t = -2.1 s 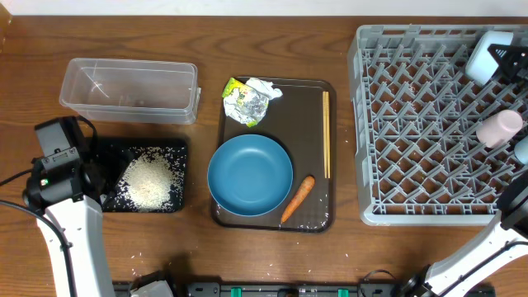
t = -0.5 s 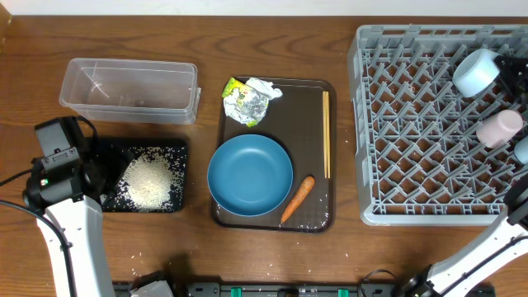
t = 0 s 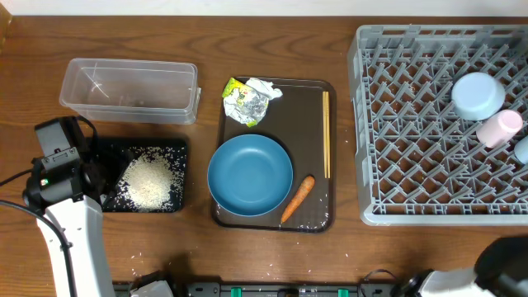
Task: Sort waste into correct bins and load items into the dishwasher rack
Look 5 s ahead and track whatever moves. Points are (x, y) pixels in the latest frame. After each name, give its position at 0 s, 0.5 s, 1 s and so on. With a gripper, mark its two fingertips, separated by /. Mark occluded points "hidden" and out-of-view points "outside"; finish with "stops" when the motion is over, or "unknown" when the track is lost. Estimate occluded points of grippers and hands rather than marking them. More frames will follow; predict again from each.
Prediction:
dark blue plate: (250, 175) (250, 175) (250, 175) (250, 175) (250, 175) (250, 175) (250, 175) (254, 172) (298, 139) (342, 106) (386, 73)
robot's right gripper: outside (388, 27)/(422, 38) (287, 83)/(326, 83) (263, 98)/(297, 95) (196, 181)/(227, 156) (209, 202)/(229, 188) (217, 205)/(232, 195) (222, 203)/(228, 199) (221, 196)/(221, 196) (238, 126)/(238, 126) (357, 66)/(357, 66)

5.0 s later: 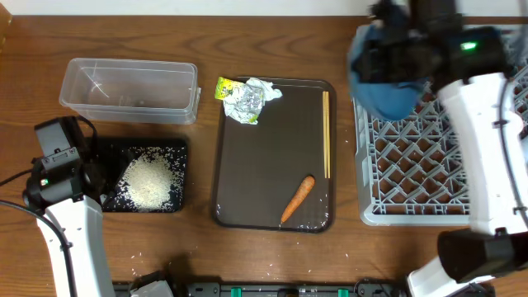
dark blue plate: (386, 73) (397, 44) (388, 44) (383, 40) (383, 35) (385, 34) (390, 47) (397, 64) (401, 71) stops
robot's right gripper: (357, 66)/(357, 66) (399, 42)/(399, 42) (389, 51)/(389, 51) (385, 47)/(385, 47) (372, 38)/(372, 38) (379, 35)/(379, 35) (420, 30)/(420, 33) (470, 24)/(471, 32) (460, 51)/(487, 71) (369, 116)/(406, 126) (310, 133)/(346, 133)

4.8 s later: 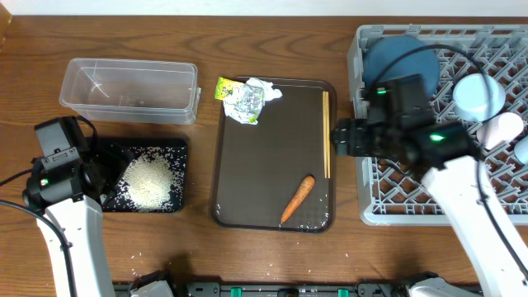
wooden chopstick: (324, 134) (324, 134) (324, 134) (326, 134) (323, 133) (320, 133) (318, 133) (324, 132) (348, 130) (371, 128) (384, 127)
robot's right gripper: (329, 135)/(360, 137) (305, 121)/(337, 120) (299, 127)/(324, 127) (299, 131)/(323, 132) (300, 129)/(320, 130) (301, 124)/(325, 125) (300, 126)/(322, 127) (311, 133)/(311, 133) (350, 85)/(350, 85) (397, 103)/(397, 103) (367, 128)/(390, 129)

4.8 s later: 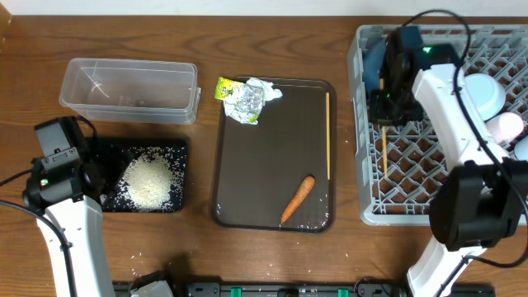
wooden chopstick: (328, 136) (328, 136) (328, 136) (328, 136) (328, 136) (307, 137) (342, 108) (372, 120) (375, 133) (377, 145) (377, 145)
orange carrot: (298, 198) (298, 198) (298, 198) (298, 198) (298, 198) (293, 203) (261, 193) (245, 193) stops
robot's right gripper: (380, 124)/(382, 125) (364, 125)/(387, 128) (305, 109)/(334, 109) (301, 123)/(328, 125) (302, 127)/(329, 128) (306, 133)/(306, 133) (345, 100)/(345, 100) (371, 114)/(371, 114) (368, 117)/(394, 118) (358, 111)/(379, 113) (438, 99)/(480, 124)

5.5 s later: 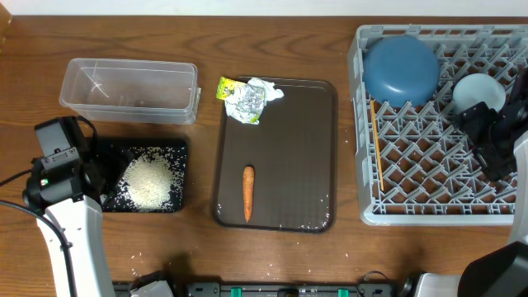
orange carrot: (248, 193) (248, 193) (248, 193) (248, 193) (248, 193) (239, 190) (194, 173) (149, 157) (146, 160) (142, 164) (139, 167)
robot's left gripper: (97, 192)/(120, 154) (142, 196)/(161, 158) (218, 172)/(253, 162) (216, 174)/(256, 173) (234, 191)/(266, 194) (241, 194)/(259, 195) (234, 196)/(241, 196) (146, 154)/(152, 150) (129, 169)/(135, 162) (130, 169)/(155, 142) (177, 120)/(215, 107)

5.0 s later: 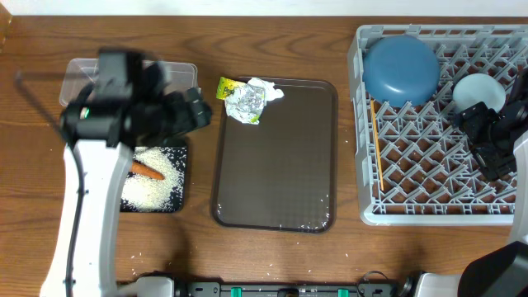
foil wrapper with yellow-green label: (243, 101) (243, 101) (243, 101) (248, 103) (228, 78) (173, 40) (145, 99) stops
crumpled white napkin: (260, 92) (260, 92) (260, 92) (260, 92) (260, 92) (260, 92) (260, 92) (260, 92) (260, 92) (260, 94) (246, 78)
robot's left gripper: (177, 120)/(215, 107) (218, 105)/(255, 95) (231, 120)/(262, 105) (247, 120)/(248, 119) (242, 100)/(244, 99) (168, 61)/(170, 60) (145, 85)/(163, 64) (221, 74)/(245, 61) (246, 87)/(268, 77) (253, 92)/(257, 90) (232, 64)/(233, 64)

